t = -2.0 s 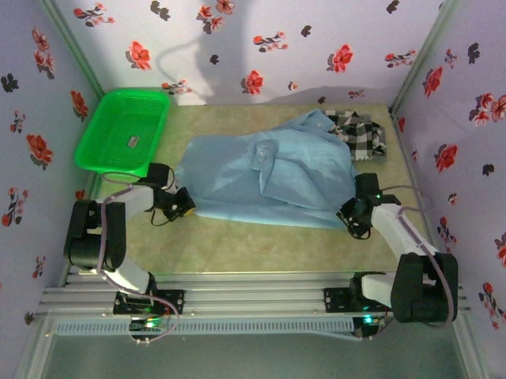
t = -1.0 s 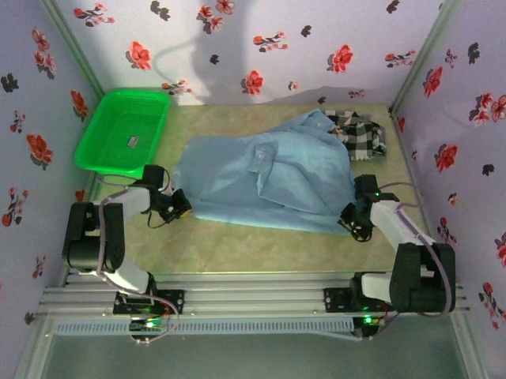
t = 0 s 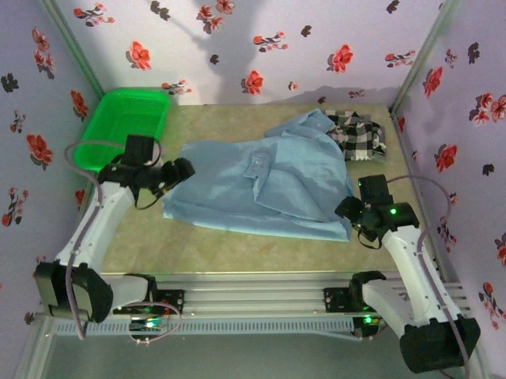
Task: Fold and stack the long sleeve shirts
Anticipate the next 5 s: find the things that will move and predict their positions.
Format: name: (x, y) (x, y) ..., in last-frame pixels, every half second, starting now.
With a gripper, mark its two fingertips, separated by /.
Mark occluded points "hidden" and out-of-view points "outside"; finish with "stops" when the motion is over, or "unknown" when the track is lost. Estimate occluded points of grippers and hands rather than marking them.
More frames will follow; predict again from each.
robot's left gripper: (174, 186)/(192, 173) (233, 175)/(245, 171) (240, 177)/(250, 172) (246, 177)/(256, 172) (247, 176)/(252, 173) (249, 175)/(249, 175) (248, 160)/(248, 160) (243, 169)/(254, 167) (248, 174)/(259, 172) (250, 174)/(255, 174) (251, 175)/(251, 175)
robot's right gripper: (343, 212)/(362, 227) (322, 213)/(347, 225) (321, 211)/(347, 222) (324, 212)/(349, 224) (325, 213)/(350, 226) (322, 211)/(347, 223) (320, 209)/(345, 222) stops

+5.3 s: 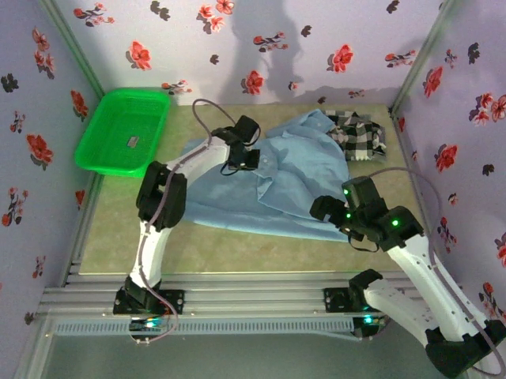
robot's left gripper: (251, 167)/(251, 167) (216, 176)/(216, 176) (182, 198)/(182, 198) (182, 202)/(183, 202) (183, 198)/(183, 198) (182, 184)/(183, 184) (182, 191)/(182, 191) (177, 197)/(177, 197) (174, 204)/(174, 204) (164, 183)/(187, 177) (206, 190)/(210, 188)
robot's right gripper: (316, 210)/(342, 223) (312, 205)/(338, 218) (298, 203)/(324, 216) (295, 208)/(320, 220) (301, 212)/(315, 219) (305, 218)/(316, 224) (304, 220)/(315, 226) (304, 219)/(316, 226) (306, 220)/(318, 228) (310, 203)/(327, 213) (296, 208)/(304, 212)

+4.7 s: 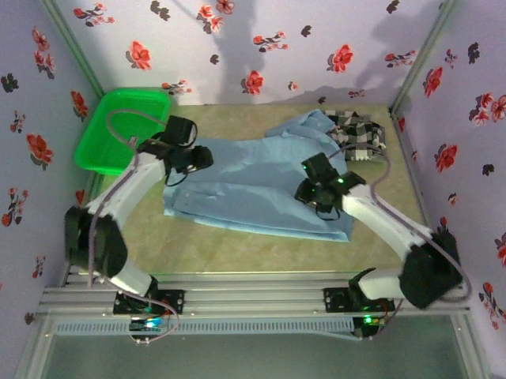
light blue long sleeve shirt: (266, 183) (262, 195) (259, 208) stops
robot's left gripper: (197, 165)/(208, 161) (197, 200)/(201, 198) (181, 222)/(196, 211) (210, 179)/(229, 169) (199, 183)/(219, 175) (181, 162)/(201, 154) (170, 160)/(191, 157) (173, 158)/(188, 158) (176, 164)/(185, 164) (182, 165)/(182, 165) (177, 156)/(177, 156)
robot's right gripper: (302, 196)/(315, 202) (296, 220)/(305, 224) (289, 244)/(304, 250) (316, 148)/(341, 157) (298, 149)/(318, 148) (298, 150)/(312, 148) (306, 150)/(308, 150) (307, 148)/(310, 148) (308, 149)/(310, 148) (309, 147)/(309, 147) (302, 143)/(311, 144)

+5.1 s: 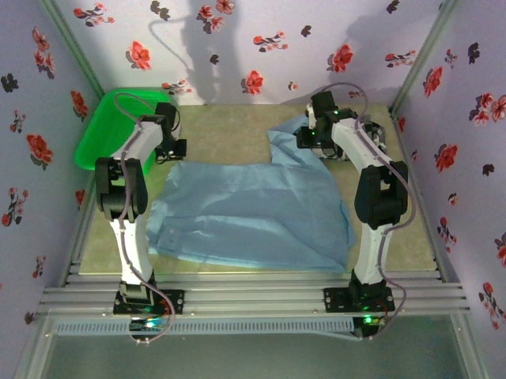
light blue long sleeve shirt: (259, 208) (259, 208) (259, 208) (259, 208) (258, 209) (257, 210) (257, 213) (256, 216) stops
robot's left gripper: (177, 159)/(178, 159) (178, 159)/(178, 159) (178, 159)/(178, 159) (178, 163)/(178, 163) (173, 162)/(173, 162) (171, 166)/(171, 166) (165, 182)/(165, 182) (162, 197)/(162, 197) (167, 186)/(187, 183) (221, 176)/(241, 168) (208, 197)/(229, 189)
robot's right gripper: (302, 144)/(314, 144) (303, 157)/(313, 155) (307, 151)/(308, 151) (309, 152)/(310, 151) (315, 158)/(315, 158) (317, 164)/(318, 164) (320, 188)/(321, 188) (317, 208)/(318, 208) (309, 200)/(330, 204) (297, 138)/(318, 138) (289, 142)/(307, 140)

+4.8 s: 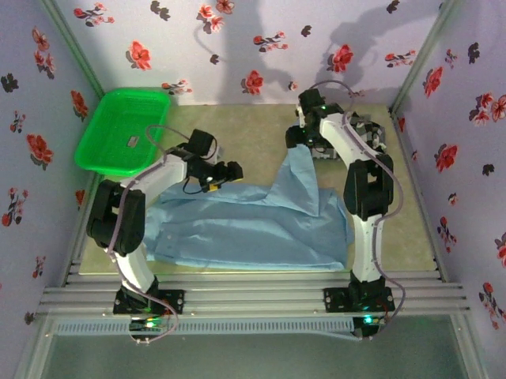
light blue long sleeve shirt: (256, 216) (254, 218) (251, 220) (249, 222) (247, 224) (246, 219) (245, 209) (245, 204) stops
robot's left gripper: (221, 186)/(241, 178) (198, 198)/(219, 189) (189, 201)/(209, 191) (191, 199)/(210, 188) (193, 195)/(211, 182) (201, 183)/(218, 171) (203, 165)/(218, 152) (199, 154)/(216, 140) (226, 185)/(245, 187) (239, 194)/(257, 200) (243, 198)/(249, 201)
robot's right gripper: (292, 144)/(312, 142) (286, 147)/(301, 146) (291, 147)/(292, 147) (268, 148)/(269, 148) (243, 220)/(244, 220) (262, 230)/(265, 229) (262, 246)/(264, 246) (293, 193)/(305, 197) (290, 203)/(295, 205) (291, 209)/(296, 212) (292, 210)/(296, 212)

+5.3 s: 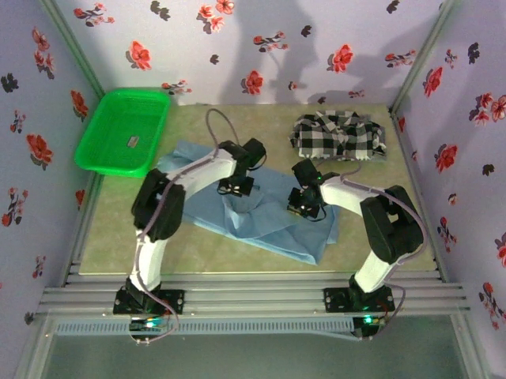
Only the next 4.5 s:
light blue long sleeve shirt: (245, 204) (245, 201) (245, 201) (245, 201) (245, 200) (244, 198) (244, 194) stops
robot's left gripper: (236, 193)/(236, 193) (215, 191)/(230, 190) (226, 182)/(240, 182) (234, 186)/(243, 187) (239, 181)/(240, 181) (229, 176)/(229, 176) (222, 182)/(222, 182) (182, 220)/(183, 220) (169, 252)/(179, 242) (169, 242)/(196, 234)
robot's right gripper: (293, 210)/(297, 212) (293, 205)/(297, 207) (293, 205)/(297, 207) (293, 205)/(297, 207) (293, 205)/(297, 207) (291, 202)/(295, 204) (291, 200)/(294, 202) (298, 193)/(302, 195) (297, 189)/(301, 192) (270, 188)/(290, 192)

